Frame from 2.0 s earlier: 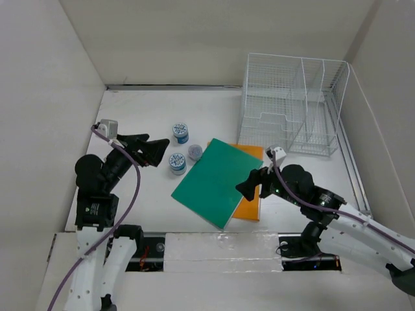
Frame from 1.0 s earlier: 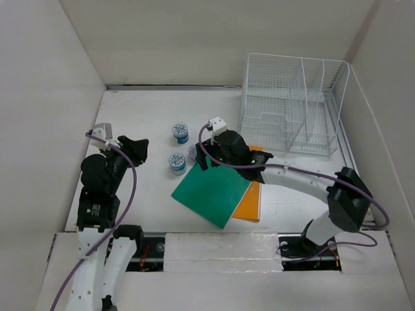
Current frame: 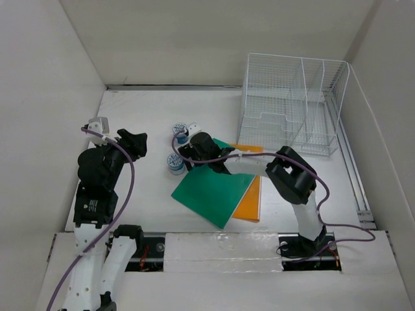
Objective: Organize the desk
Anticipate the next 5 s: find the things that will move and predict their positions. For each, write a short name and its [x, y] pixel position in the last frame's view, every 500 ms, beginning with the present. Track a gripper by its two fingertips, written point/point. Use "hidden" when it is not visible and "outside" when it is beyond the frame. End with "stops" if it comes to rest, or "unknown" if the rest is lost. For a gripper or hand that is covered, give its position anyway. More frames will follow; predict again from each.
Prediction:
robot's right gripper: [186, 161]/[200, 152] [181, 157]/[196, 148] [182, 151]/[193, 145] [231, 72]/[247, 70] [253, 65]/[268, 66] [259, 70]/[276, 71] [259, 72]/[279, 73] [209, 98]/[218, 95] [184, 143]/[201, 134] [174, 138]/[189, 130] [176, 136]/[188, 130]

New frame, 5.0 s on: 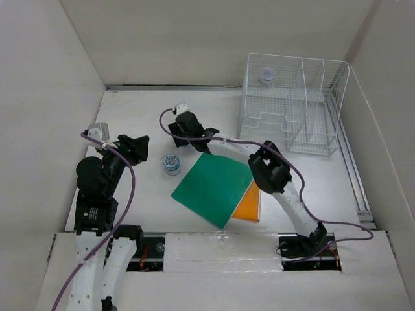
pale jar with blue patterned lid: [171, 164] [171, 164] [171, 164] [171, 164] [171, 164] [171, 164] hidden hidden [266, 82] [263, 94] [262, 97]
robot's left gripper: [133, 137]/[147, 135] [133, 137]/[148, 136] [134, 138]/[148, 136] [134, 138]/[149, 136] [137, 137]/[147, 136] [131, 137]/[144, 135] [130, 137]/[143, 135] [131, 137]/[144, 135] [141, 137]/[153, 136] [176, 140]/[190, 141] [176, 164]/[189, 161]
robot's right gripper: [178, 137]/[190, 131] [250, 53]/[269, 52] [288, 70]/[305, 72] [278, 76]/[298, 78] [257, 80]/[258, 80] [179, 185]/[193, 170] [164, 167]/[177, 157] [184, 135]/[198, 127] [258, 79]/[276, 78] [256, 93]/[272, 92] [258, 86]/[277, 86]

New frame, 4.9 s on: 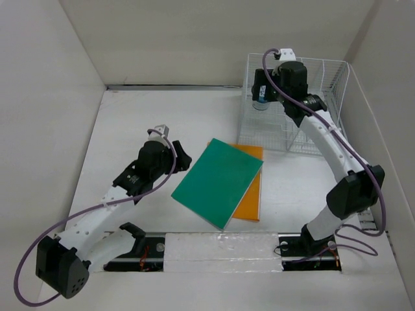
green folder: [217, 183] [217, 183] [217, 183] [215, 182] [201, 182] [197, 181] [196, 168] [263, 93] [333, 55] [357, 42] [341, 40]
robot's left gripper: [177, 159]/[190, 157] [180, 167]/[191, 163] [185, 168]/[191, 167] [190, 168]/[191, 168] [190, 168]/[191, 167] [190, 169]/[192, 169] [182, 159]/[190, 157] [170, 146]/[179, 144] [171, 148]/[180, 146] [174, 149]/[182, 148] [177, 150]/[184, 149]
robot's right gripper: [254, 88]/[275, 87] [255, 156]/[262, 157] [246, 176]/[255, 179] [242, 174]/[250, 178] [224, 175]/[229, 176] [222, 172]/[224, 173] [218, 159]/[219, 159] [267, 98]/[269, 98] [348, 63]/[352, 64] [359, 45]/[363, 46] [354, 36]/[358, 36]

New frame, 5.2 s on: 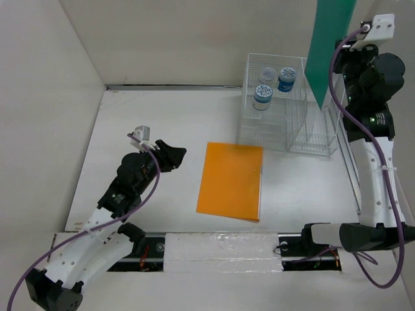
green folder: [331, 40] [329, 53] [343, 45] [338, 49] [328, 62] [324, 74] [324, 76] [321, 80] [319, 84] [320, 81] [322, 78]
robot's right gripper: [341, 39]/[345, 38] [341, 49]/[345, 49] [358, 38]/[362, 38] [349, 46]/[352, 46] [335, 62]/[338, 62] [326, 80]/[328, 81] [329, 77]/[332, 78] [319, 90]/[322, 91] [321, 94]/[323, 94] [320, 92]/[323, 93] [320, 85]/[322, 86]

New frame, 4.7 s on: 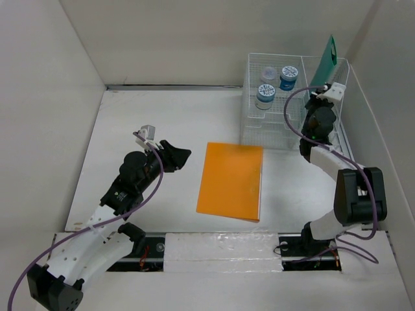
green folder: [321, 79] [323, 76] [325, 78] [323, 74] [323, 74] [316, 81] [313, 82] stops
orange folder: [231, 181] [231, 181] [231, 181] [231, 181] [231, 181] [231, 181] [231, 181] [231, 181] [231, 181] [227, 180] [222, 182]
robot's left gripper: [182, 151]/[190, 150] [183, 152]/[190, 151] [183, 152]/[190, 151] [183, 152]/[190, 151] [183, 151]/[190, 150] [183, 151]/[190, 151] [188, 151]/[194, 150] [211, 177]/[218, 178] [196, 178]/[203, 177] [200, 176]/[206, 175] [205, 179]/[211, 179]
robot's right gripper: [320, 87]/[323, 87] [320, 90]/[322, 91] [323, 92]/[325, 93] [321, 85]/[324, 86] [321, 88]/[323, 89] [312, 92]/[324, 97] [306, 106]/[312, 109] [270, 174]/[276, 177] [255, 177]/[263, 181] [248, 173]/[256, 176] [243, 169]/[248, 168]

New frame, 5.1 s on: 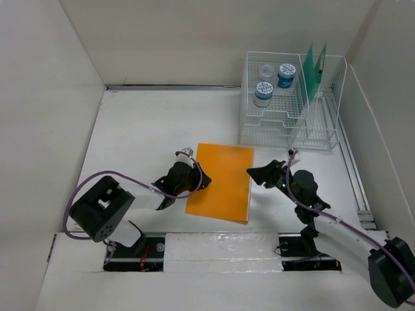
orange folder: [220, 183] [220, 183] [217, 183] [209, 190] [196, 200] [192, 200] [191, 200] [187, 201] [184, 200] [195, 199] [206, 196]
robot's left gripper: [205, 180]/[210, 179] [191, 165]/[198, 164] [185, 175]/[192, 173] [185, 169]/[191, 168] [194, 176]/[195, 175] [194, 177]/[195, 176] [194, 177]/[195, 177] [195, 177]/[196, 177] [197, 181]/[199, 181] [221, 182]/[236, 187] [233, 190]/[236, 191]
robot's right gripper: [247, 168]/[254, 169] [245, 166]/[257, 170] [234, 155]/[244, 158] [234, 166]/[240, 166] [226, 182]/[229, 183] [223, 165]/[232, 164] [222, 170]/[230, 170] [223, 176]/[231, 176] [220, 171]/[220, 171] [226, 159]/[226, 159] [235, 158]/[235, 158]

